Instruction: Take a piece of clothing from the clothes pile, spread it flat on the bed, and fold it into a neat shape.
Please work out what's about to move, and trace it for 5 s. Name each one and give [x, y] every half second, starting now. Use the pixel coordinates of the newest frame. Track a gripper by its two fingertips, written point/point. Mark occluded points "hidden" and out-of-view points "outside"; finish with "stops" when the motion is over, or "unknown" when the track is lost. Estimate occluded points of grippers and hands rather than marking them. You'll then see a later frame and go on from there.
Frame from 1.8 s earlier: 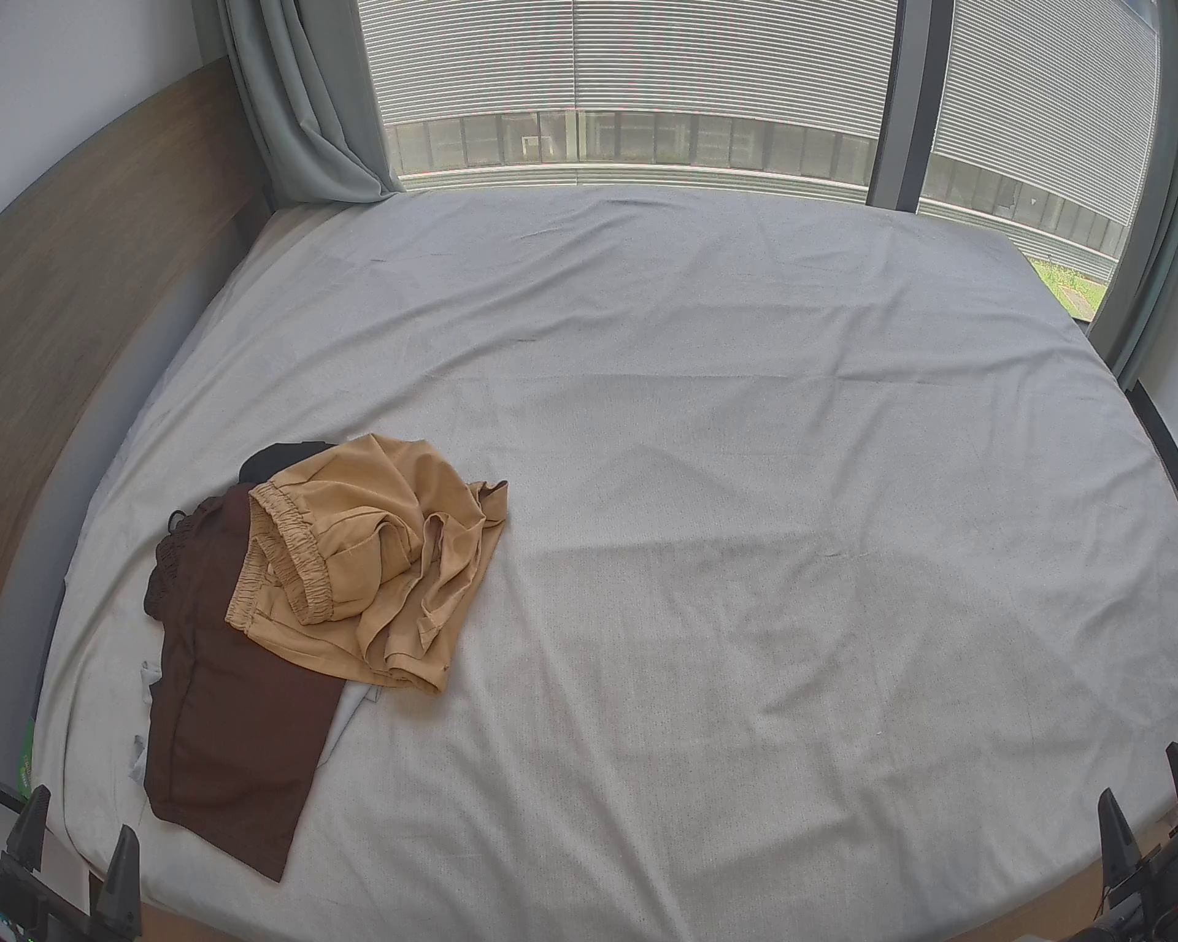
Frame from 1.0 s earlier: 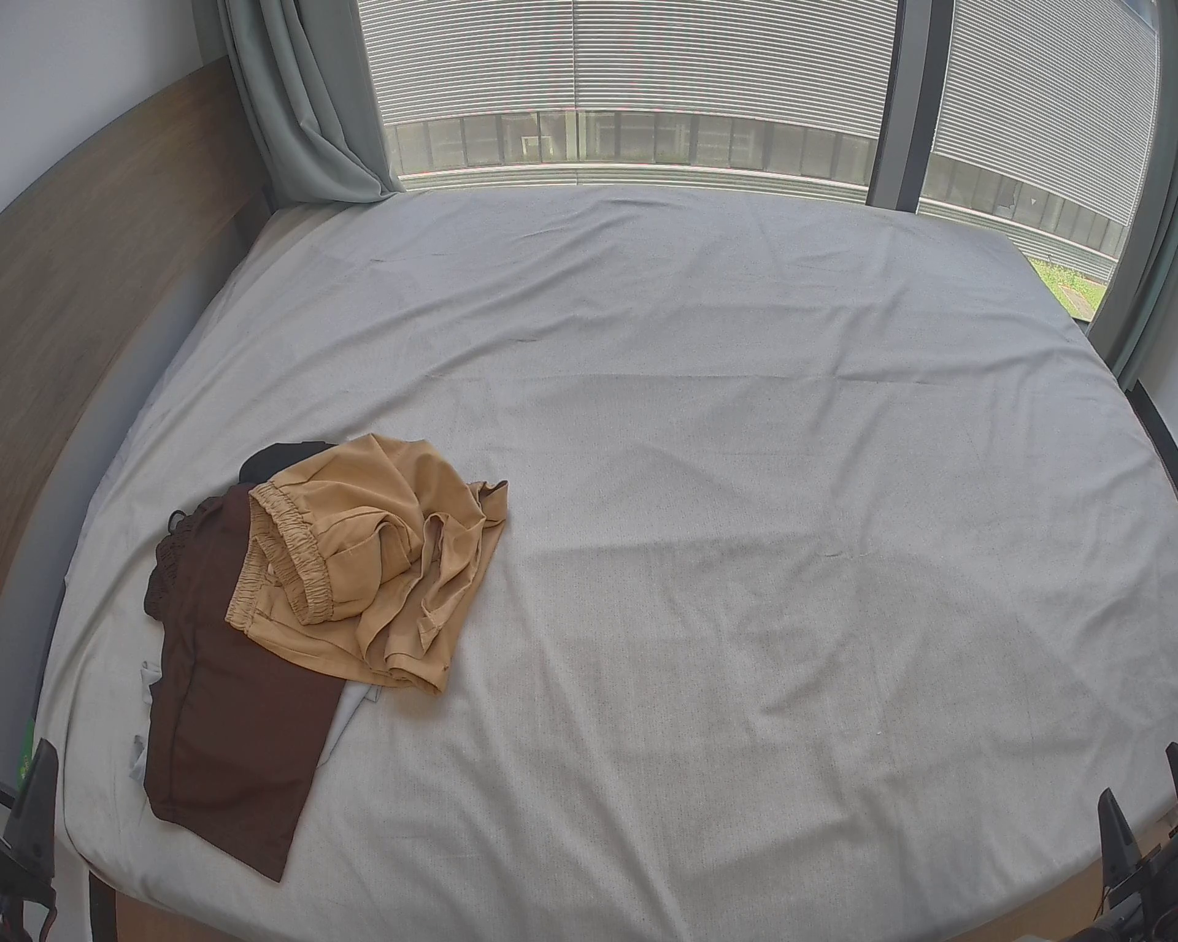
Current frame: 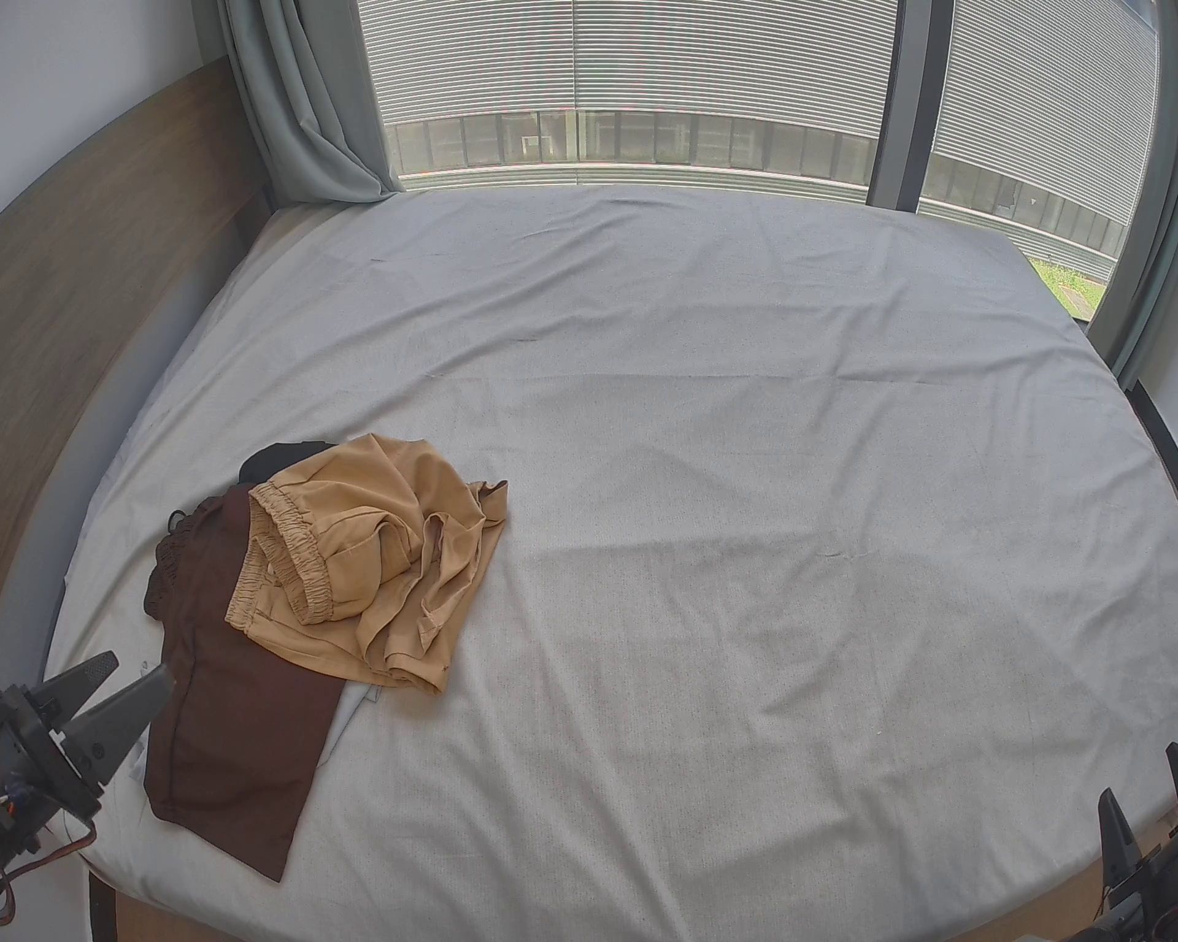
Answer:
robot's left gripper: [114, 659]/[164, 677] [151, 605]/[201, 601] [189, 609]/[239, 599] [207, 580]/[258, 566] [229, 577]/[279, 560] [250, 577]/[299, 559] [277, 572]/[323, 547] [310, 563]/[355, 536] [318, 557]/[362, 532] [326, 550]/[368, 524] [334, 547]/[365, 528]

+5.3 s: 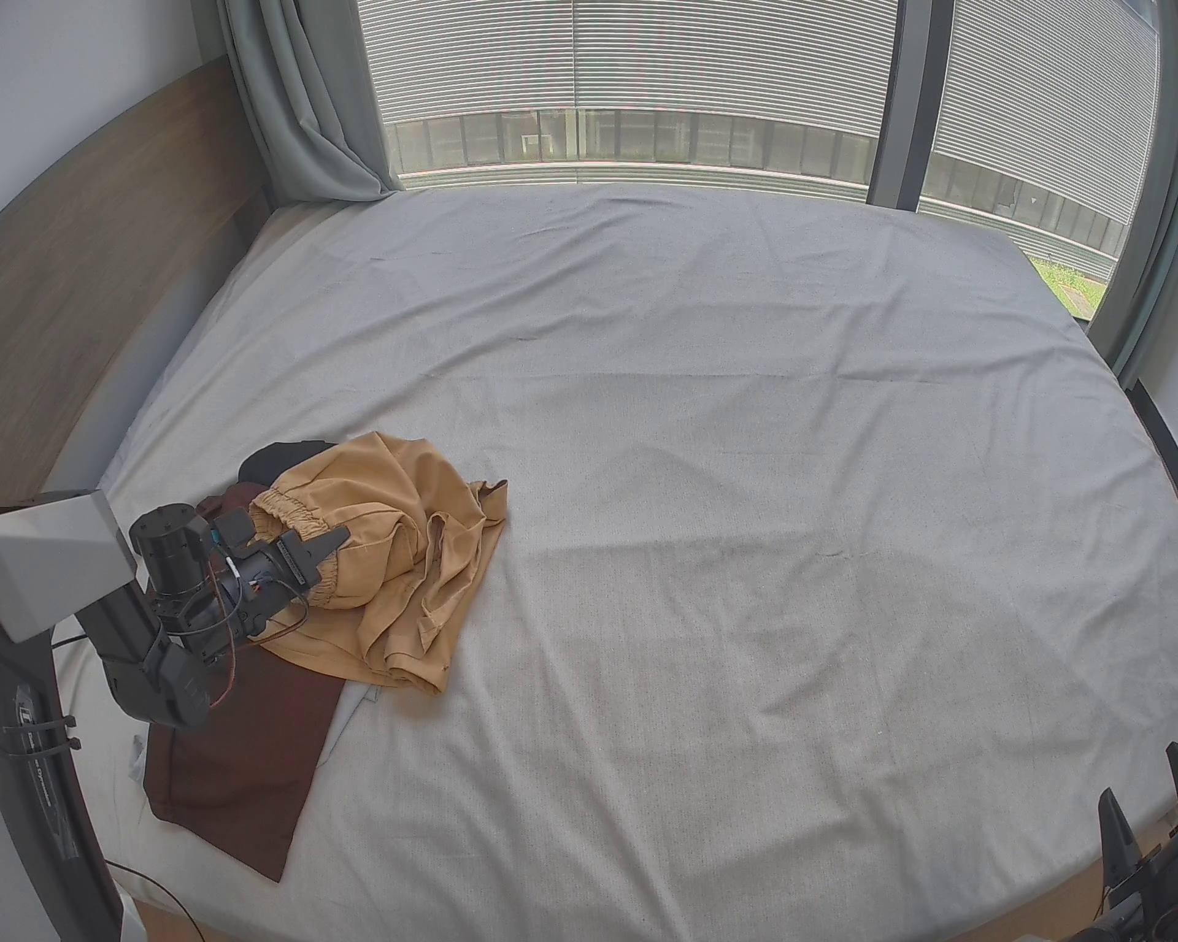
tan drawstring shorts: [370, 561] [373, 561] [377, 558] [379, 557] [386, 568] [395, 574] [425, 574] [479, 574] [560, 623] [633, 644] [731, 667]
robot's left gripper: [345, 536]/[347, 534] [327, 547]/[328, 545] [298, 536]/[300, 534] [294, 543]/[295, 542] [318, 579]/[320, 580] [363, 567]/[366, 567] [449, 560]/[453, 560] [521, 515]/[526, 513] [640, 485]/[645, 482] [765, 536]/[770, 534] [896, 552]/[902, 550]

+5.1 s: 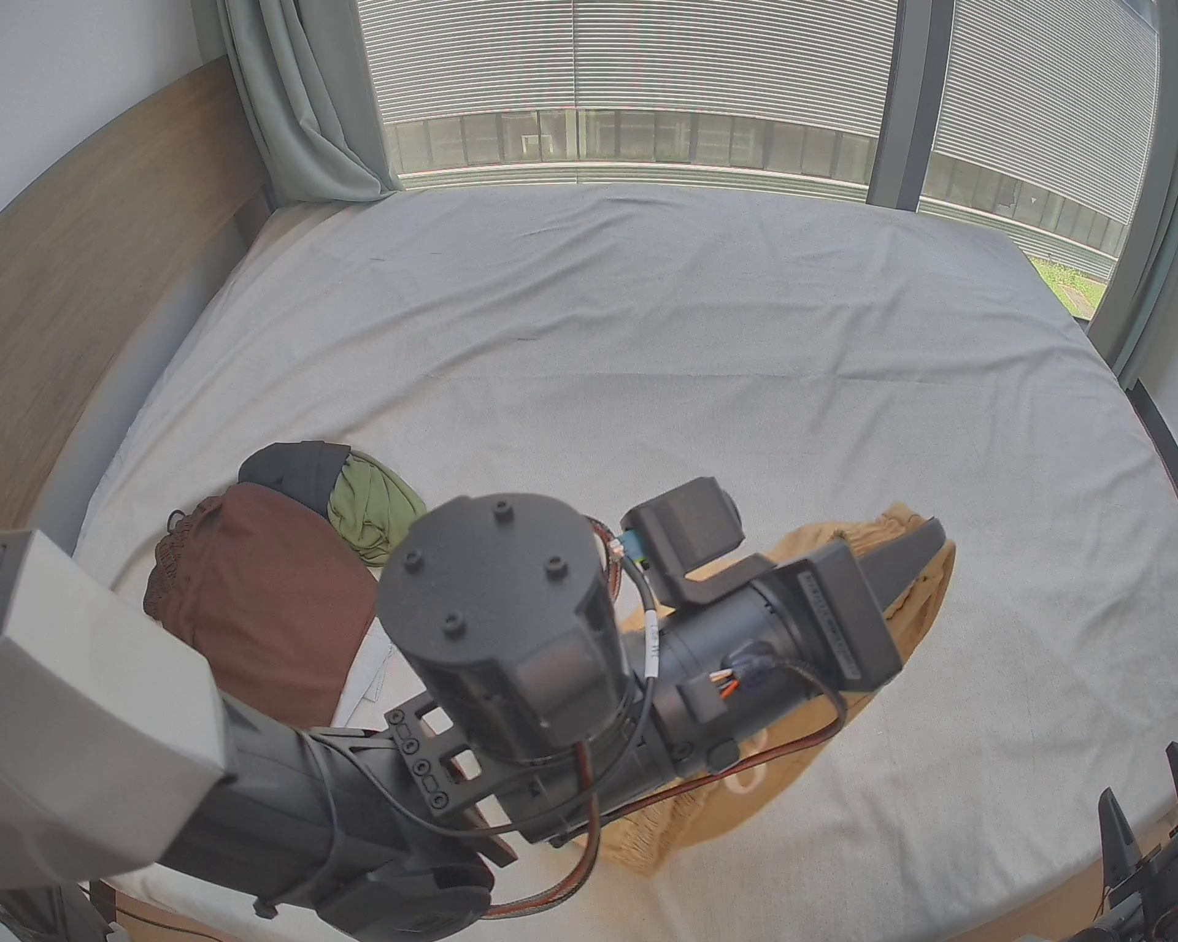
tan drawstring shorts: [757, 673] [856, 631] [701, 640] [642, 670] [637, 681] [628, 689] stops
robot's left gripper: [932, 530]/[939, 527] [962, 251]/[967, 241] [684, 439]/[688, 434] [586, 489]/[589, 486] [493, 539]/[497, 537] [424, 570]/[427, 569] [422, 589]/[425, 587] stops
robot's right gripper: [1108, 790]/[1171, 745] [1108, 790]/[1170, 745] [1108, 790]/[1171, 745] [1108, 790]/[1171, 745] [1108, 790]/[1171, 745] [1108, 790]/[1171, 745] [1106, 791]/[1170, 745] [1106, 792]/[1169, 745] [1176, 729]/outside [1165, 660]/outside [1098, 679]/[1148, 625]

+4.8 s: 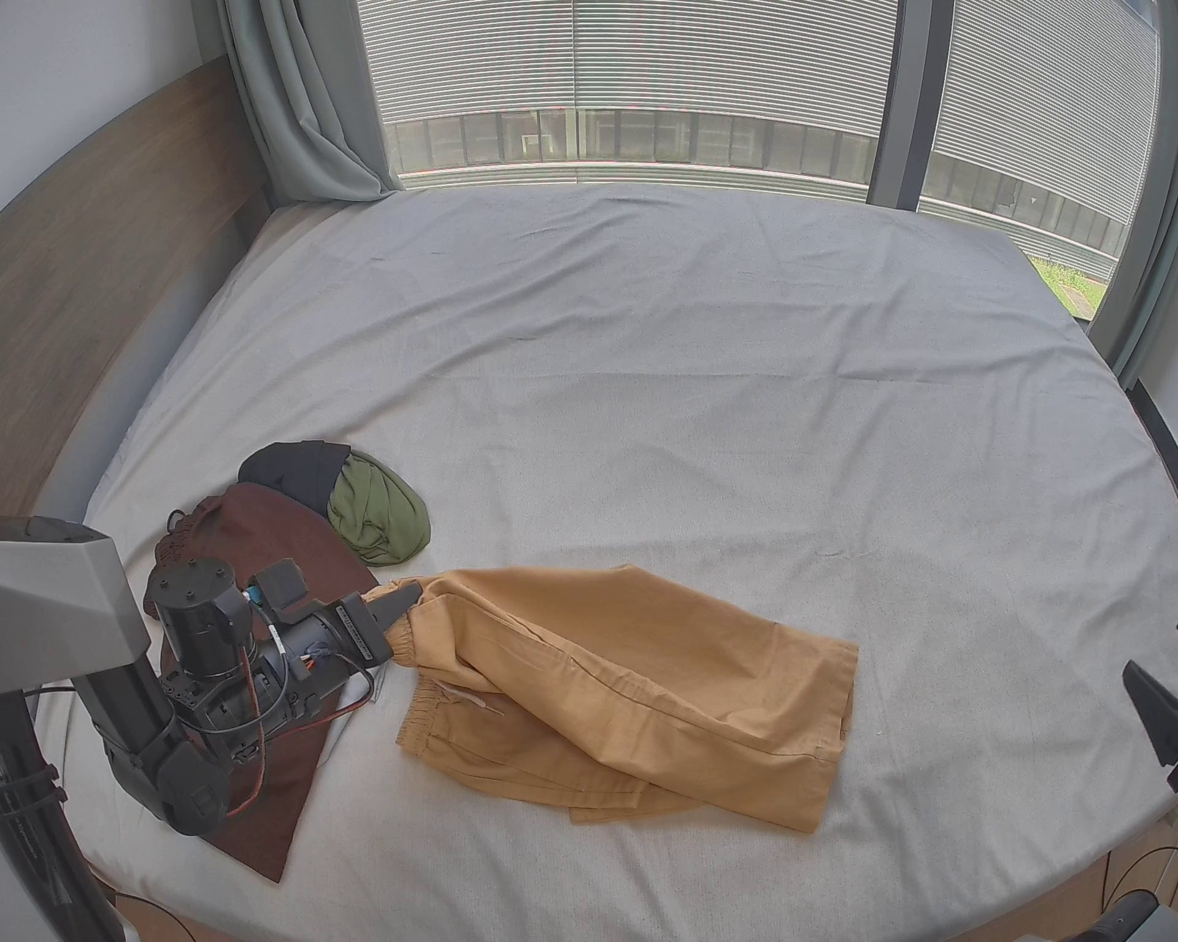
robot's right gripper: [1129, 662]/outside [1051, 707]/[1098, 646] [1003, 743]/[1044, 674] [971, 723]/[1013, 663] [916, 710]/[962, 667] [858, 739]/[908, 707] [825, 769]/[877, 744] [797, 792]/[851, 767] [780, 806]/[834, 784] [762, 817]/[815, 794] [756, 814]/[810, 792]

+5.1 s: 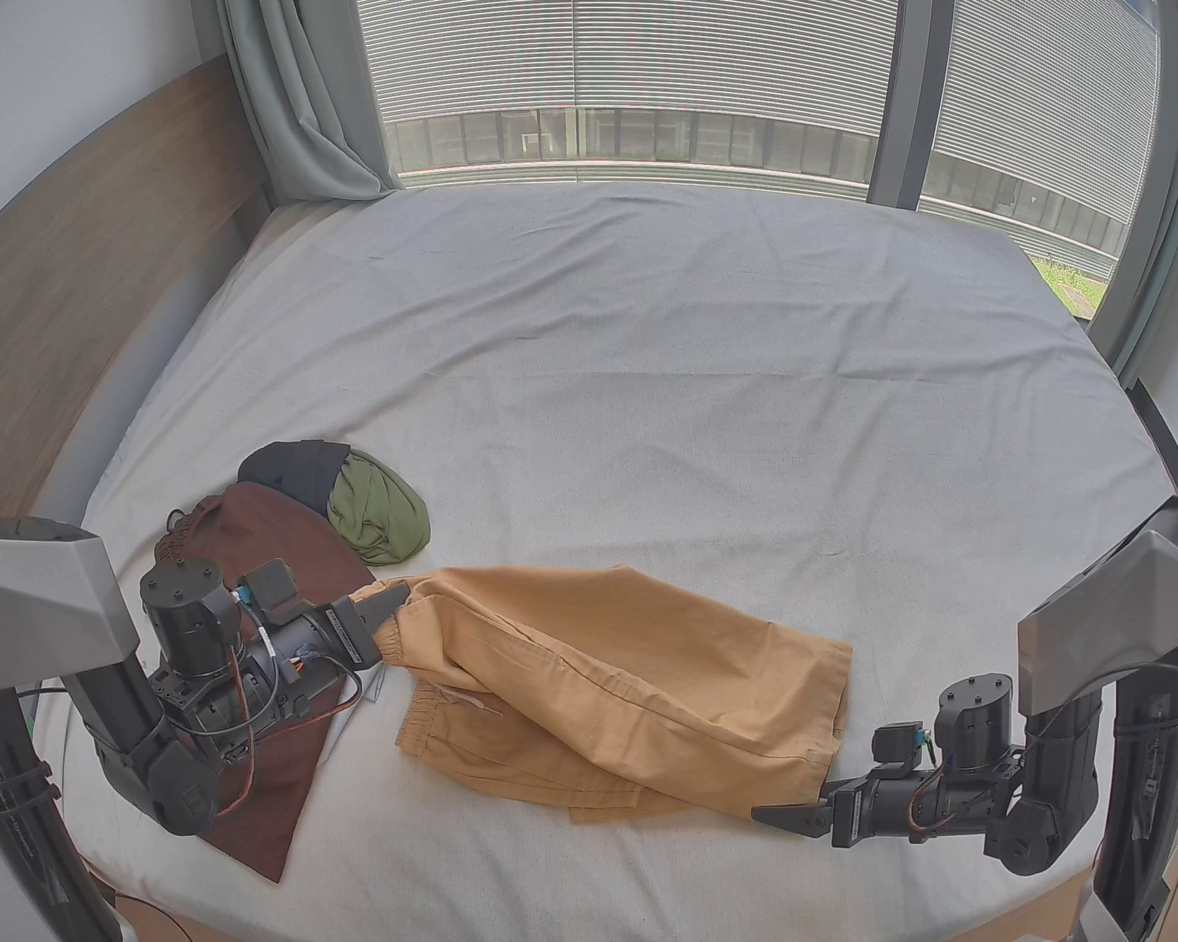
tan drawstring shorts: [617, 694] [617, 692] [617, 691] [617, 690] [616, 691] [615, 692] [615, 692] [615, 688] [597, 681] [583, 679] [581, 677]
robot's left gripper: [403, 592]/[406, 591] [403, 591]/[406, 590] [403, 592]/[407, 591] [397, 590]/[401, 589] [397, 590]/[400, 589] [397, 590]/[401, 588] [398, 589]/[401, 588] [401, 581]/[404, 580] [396, 580]/[399, 579] [350, 583]/[352, 583] [351, 581]/[353, 581]
robot's right gripper: [754, 809]/[808, 787] [763, 759]/[813, 744] [787, 741]/[794, 739] [819, 717]/[820, 717] [763, 749]/[795, 732] [743, 762]/[780, 742] [741, 756]/[773, 739] [763, 733]/[764, 732] [780, 681]/[781, 680] [794, 647]/[795, 646] [798, 632]/[799, 631]

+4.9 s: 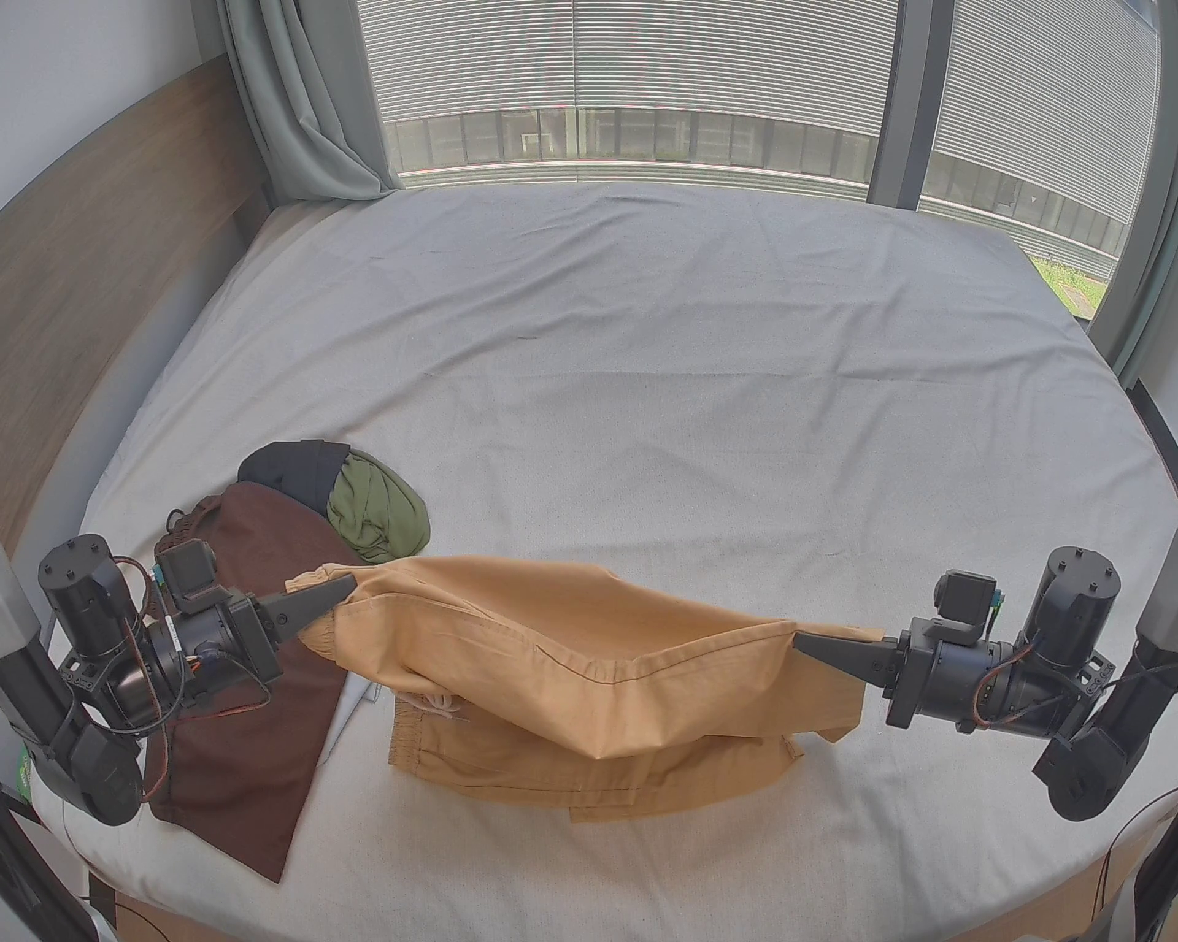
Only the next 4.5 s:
tan drawstring shorts: [578, 679] [591, 672] [600, 661] [603, 650] [605, 638] [606, 631] [607, 628] [607, 627] [607, 624] [605, 611]
robot's left gripper: [350, 584]/[352, 584] [355, 575]/[357, 575] [351, 564]/[353, 564] [348, 554]/[350, 554] [347, 539]/[349, 539] [348, 530]/[350, 530] [345, 527]/[347, 527] [342, 527]/[344, 527] [339, 522]/[341, 522] [346, 478]/[349, 478]
robot's right gripper: [797, 636]/[798, 635] [820, 593]/[821, 592] [847, 553]/[848, 552] [861, 532]/[862, 531] [876, 516]/[877, 515] [884, 511]/[885, 511] [891, 505]/[892, 505] [895, 503]/[896, 503] [893, 499]/[894, 499] [872, 469]/[873, 469]

